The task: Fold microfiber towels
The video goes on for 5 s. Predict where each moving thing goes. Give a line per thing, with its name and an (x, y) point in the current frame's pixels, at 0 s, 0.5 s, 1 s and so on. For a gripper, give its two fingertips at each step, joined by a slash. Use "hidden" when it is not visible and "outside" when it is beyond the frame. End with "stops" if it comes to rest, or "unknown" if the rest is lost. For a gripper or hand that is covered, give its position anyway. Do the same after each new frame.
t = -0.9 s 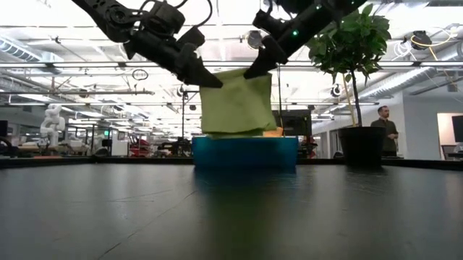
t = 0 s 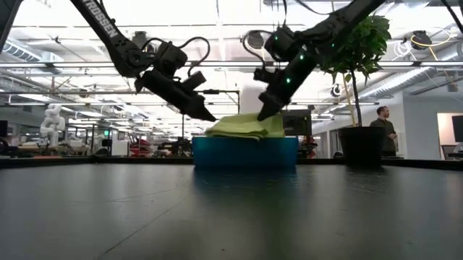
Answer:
left gripper: (216, 121)/(213, 119) (209, 85)/(206, 85) (191, 46)/(188, 48) (130, 3)/(127, 6) (109, 27)/(106, 30) (111, 58)/(109, 61) stops
right gripper: (258, 120)/(260, 118) (255, 85)/(259, 84) (267, 51)/(271, 51) (335, 23)/(339, 26) (362, 30)/(365, 32) (381, 20)/(383, 23) (381, 37)/(383, 40) (381, 50)/(383, 53) (381, 46)/(384, 49) (381, 40)/(384, 43) (381, 40)/(384, 43)

